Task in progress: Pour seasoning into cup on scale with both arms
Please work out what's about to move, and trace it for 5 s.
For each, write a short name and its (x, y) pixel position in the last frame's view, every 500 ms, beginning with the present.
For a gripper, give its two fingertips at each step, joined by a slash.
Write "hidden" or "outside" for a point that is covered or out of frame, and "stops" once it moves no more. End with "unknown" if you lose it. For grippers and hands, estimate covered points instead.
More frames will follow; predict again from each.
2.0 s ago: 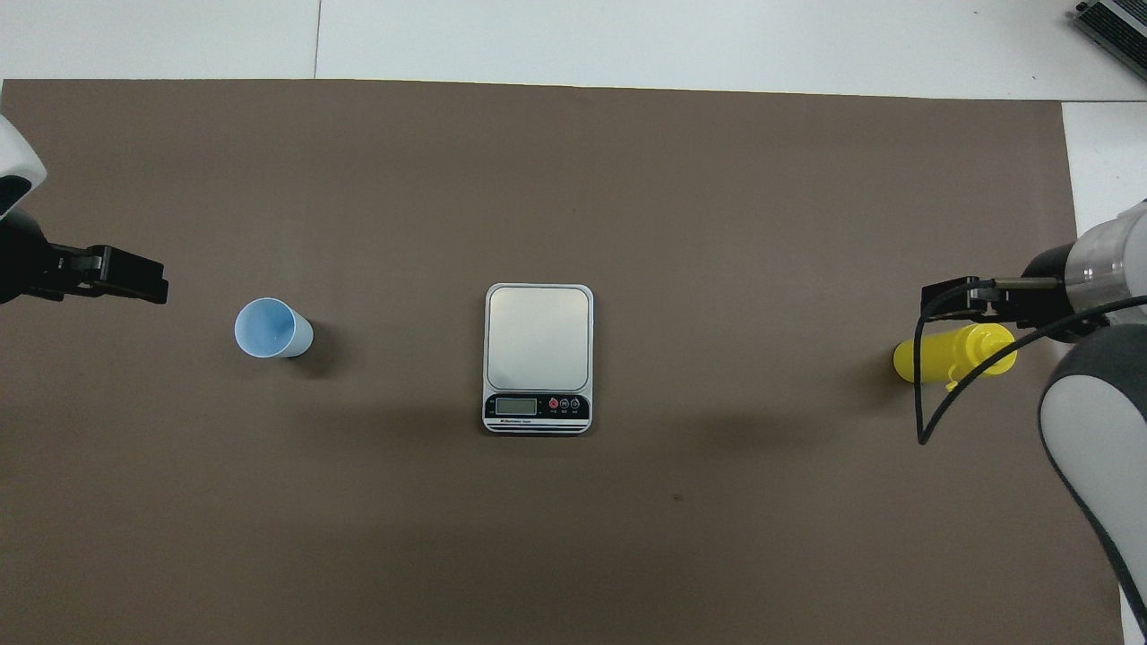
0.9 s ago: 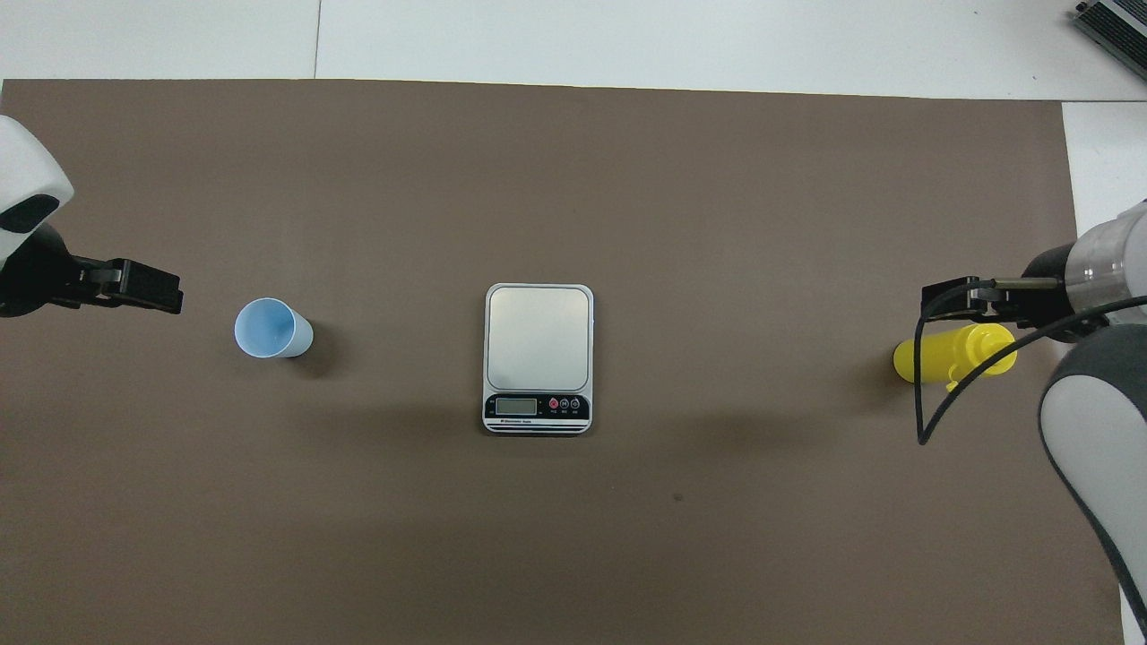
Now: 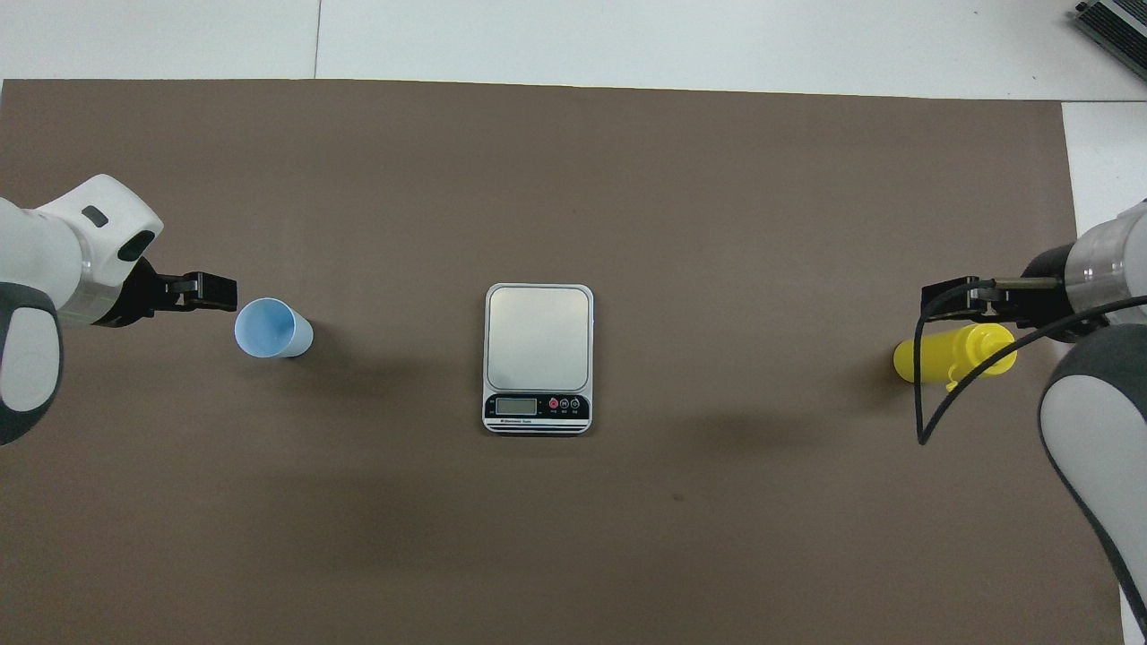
blue plastic cup: (272, 328) (272, 328) (272, 328) (272, 327) (272, 317) (268, 278) (320, 266) (424, 280) (469, 292) (502, 303) (535, 313)
robot's left gripper: (225, 299)/(148, 305) (246, 308)/(174, 317) (257, 313)/(190, 328) (271, 323)/(217, 336) (251, 323)/(248, 323) (229, 284)/(227, 285) (370, 280)/(367, 281) (488, 314)/(485, 315) (516, 323)/(514, 323) stops

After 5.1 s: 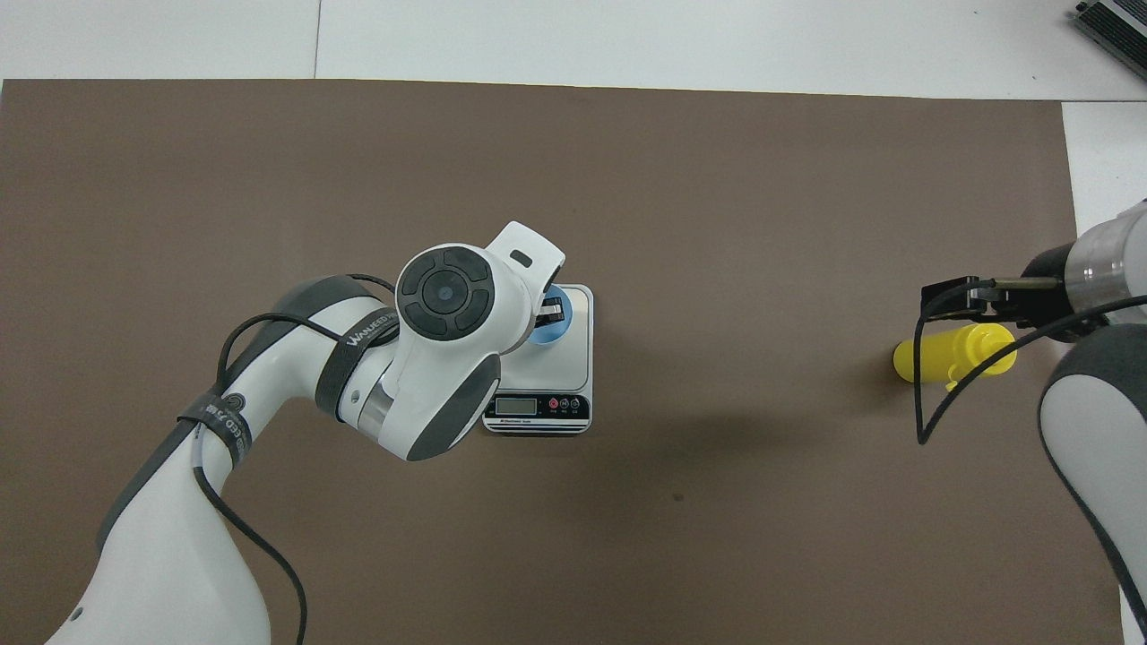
yellow squeeze bottle: (955, 353) (955, 353) (955, 353) (955, 353) (955, 353) (955, 353) (955, 353) (955, 353) (955, 353) (957, 351) (981, 324)
robot's left gripper: (517, 318)/(515, 319) (529, 311)/(493, 318) (451, 274)/(376, 288) (329, 270)/(247, 276) (222, 286)/(133, 281) (179, 302)/(80, 296) (170, 299)/(74, 297) (138, 290)/(38, 286) stops
robot's right gripper: (1017, 316)/(928, 310) (1017, 316)/(928, 310) (1021, 317)/(932, 311) (1129, 333)/(1040, 311) (1084, 343)/(1019, 293) (1074, 355)/(1028, 296) (1040, 352)/(999, 296) (995, 367)/(964, 306) (960, 377)/(936, 314) (947, 373)/(934, 332) (974, 332)/(968, 293)

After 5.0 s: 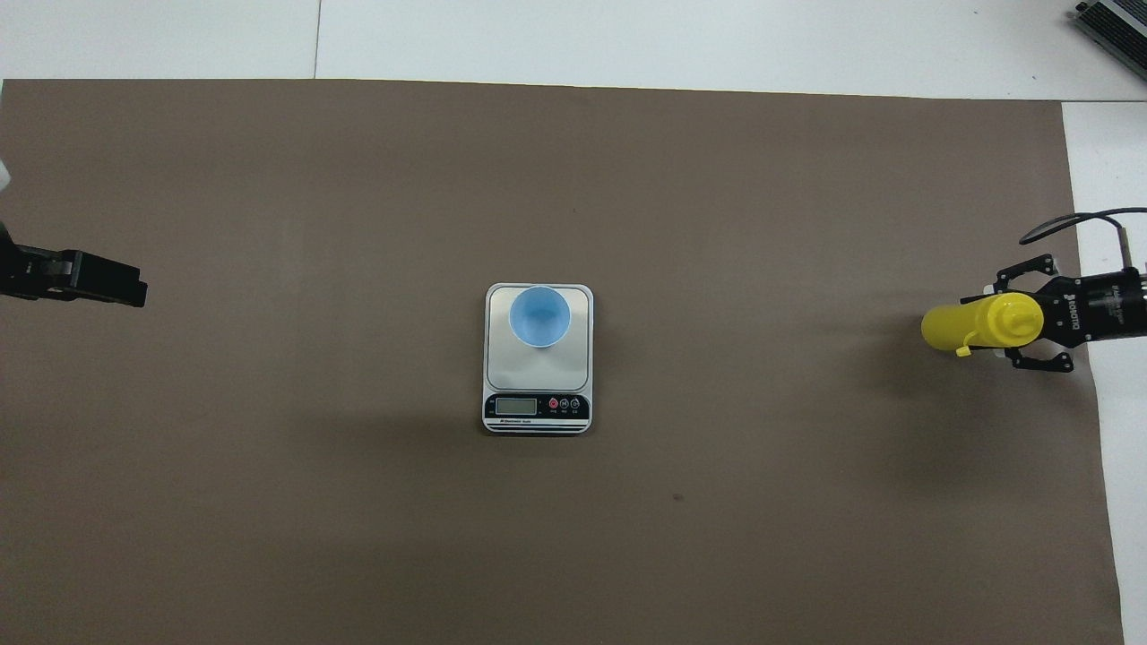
yellow squeeze bottle: (982, 322) (937, 240) (869, 205) (750, 192) (673, 182) (628, 170) (601, 190) (599, 220) (599, 215) (608, 209) (633, 206)
robot's right gripper: (975, 328)/(970, 290) (924, 262)/(924, 223) (885, 222)/(878, 181) (778, 207)/(770, 167) (695, 182)/(687, 143) (633, 184)/(616, 150) (607, 199)/(585, 170) (611, 230)/(582, 209) (610, 226)/(580, 205) (611, 221)/(586, 192) (644, 215)/(641, 175)

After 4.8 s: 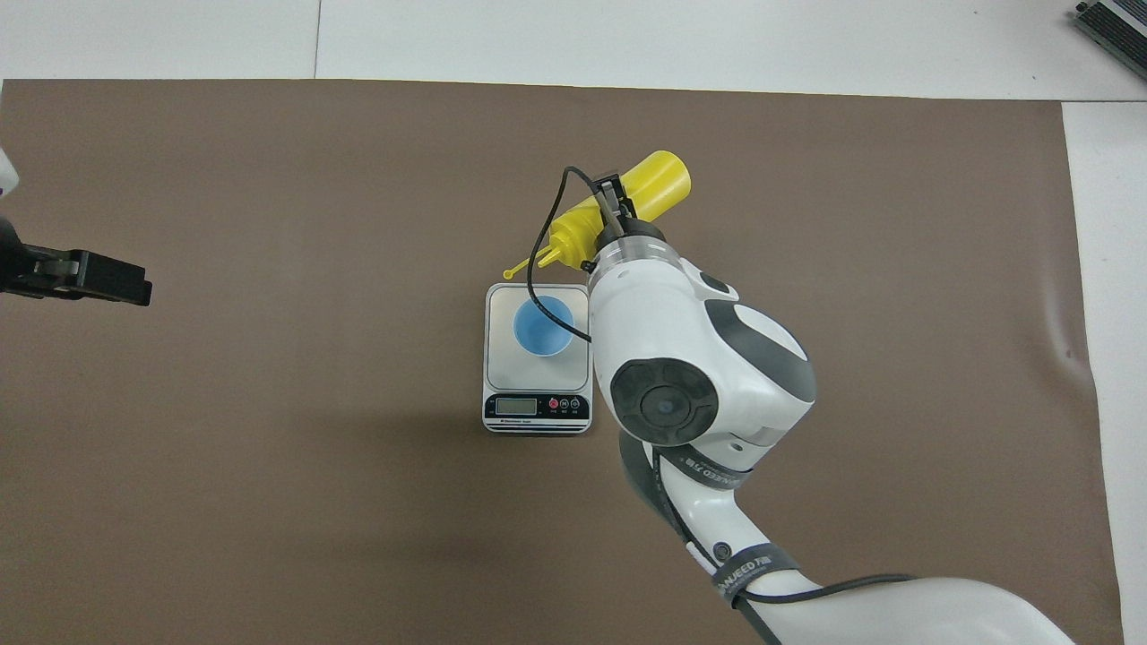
yellow squeeze bottle: (618, 208) (655, 204) (714, 227) (822, 283) (928, 316) (962, 329) (991, 333) stops
robot's right gripper: (625, 220)/(613, 184) (667, 216)/(675, 176) (730, 246)/(730, 206) (830, 288)/(811, 256) (921, 332)/(909, 297) (957, 362)/(948, 327) (997, 361)/(989, 297) (1077, 375)/(1043, 319) (1137, 353)/(1086, 308) (1143, 319)/(1067, 292) (1047, 317)/(963, 307)

